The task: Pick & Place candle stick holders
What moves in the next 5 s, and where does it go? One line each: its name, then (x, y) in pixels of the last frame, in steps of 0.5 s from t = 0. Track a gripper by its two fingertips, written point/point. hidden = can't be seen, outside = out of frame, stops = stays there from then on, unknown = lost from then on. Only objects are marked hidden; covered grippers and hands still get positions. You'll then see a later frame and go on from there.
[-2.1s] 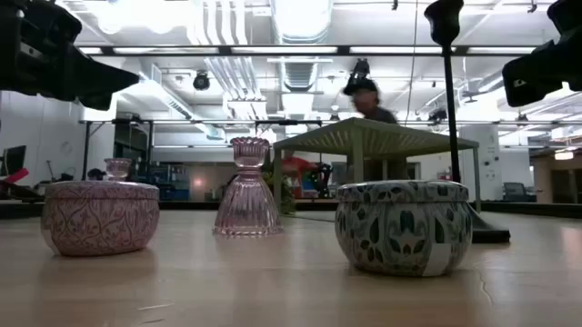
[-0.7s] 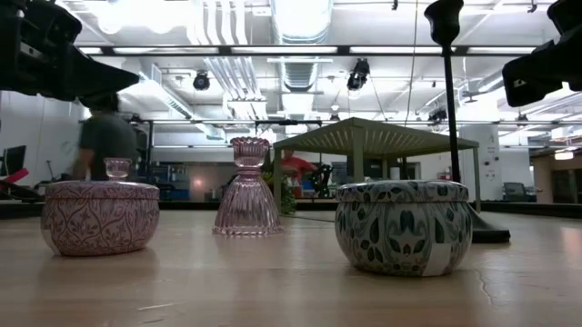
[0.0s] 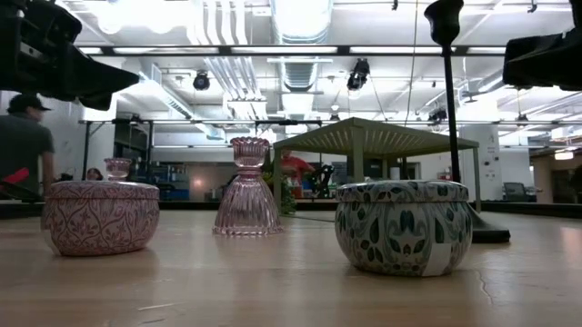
robot's right gripper: (506, 69)/(506, 69) (505, 36)/(505, 36) outside outside outside outside outside outside outside outside outside

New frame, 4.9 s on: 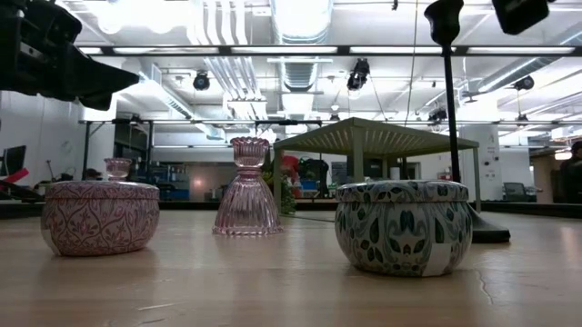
black metal candlestick holder: hidden (484, 22) (461, 22) (429, 49) (397, 76) (386, 93) stops
robot's right gripper: outside outside outside outside (378, 32)/(383, 36) (374, 65)/(379, 68) (373, 66)/(379, 70) (373, 65)/(383, 71) (382, 64)/(394, 73) (415, 5)/(408, 27) outside

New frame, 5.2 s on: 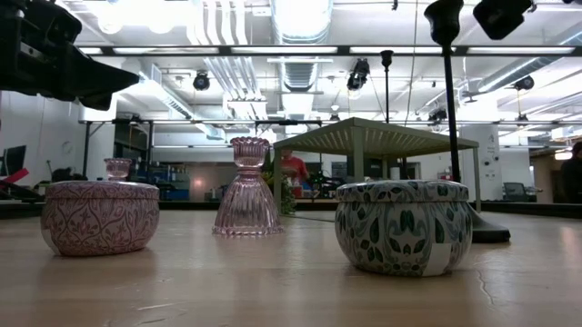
black metal candlestick holder: hidden hidden hidden hidden hidden hidden hidden hidden (518, 25) (487, 25) (462, 24)

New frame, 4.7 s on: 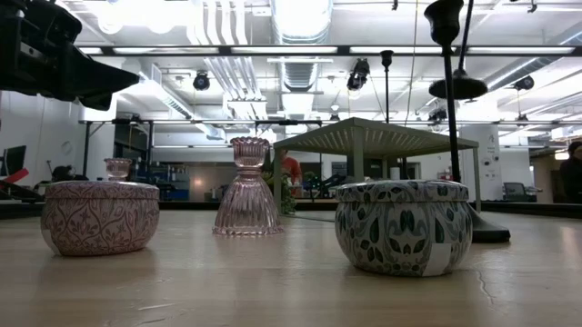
black metal candlestick holder: (466, 25) (459, 24) (446, 43) (419, 63) (418, 79) (410, 92) stops
robot's right gripper: outside outside outside (404, 12)/(411, 18) (399, 36)/(407, 40) (390, 51)/(397, 55) (385, 56)/(394, 60) (390, 53)/(399, 57) (389, 48)/(402, 54) (386, 26)/(401, 34) outside/(394, 13)

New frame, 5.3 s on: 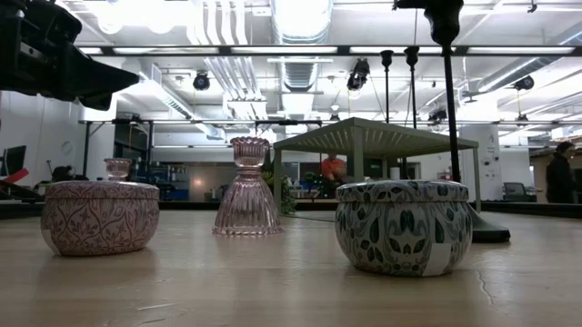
black metal candlestick holder: (454, 121) (454, 121) (454, 121) (454, 121) (454, 121) (454, 121) (455, 118) (457, 97) (443, 44) (447, 26) (456, 48)
robot's right gripper: outside/(399, 6) outside/(425, 11) (472, 17)/(444, 51) (472, 17)/(441, 54) (459, 10)/(425, 49) (437, 17)/(408, 50) (441, 4)/(420, 28) outside/(417, 6) outside outside outside/(453, 6)

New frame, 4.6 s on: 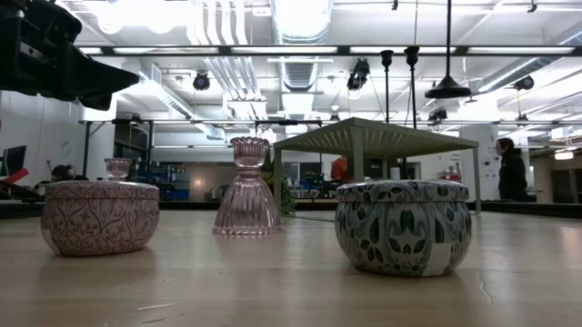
black metal candlestick holder: (449, 25) (458, 53) (455, 71) (449, 79) (445, 85) (443, 86) (441, 87) (438, 88) (437, 88) (440, 88) (444, 88)
robot's right gripper: outside (447, 4)/(453, 11) (441, 24)/(449, 29) (429, 33)/(438, 38) (422, 40)/(432, 45) (420, 43)/(430, 47) (416, 44)/(426, 48) (409, 47)/(419, 50) (409, 46)/(418, 50) (409, 49)/(421, 53) (412, 55)/(426, 59)

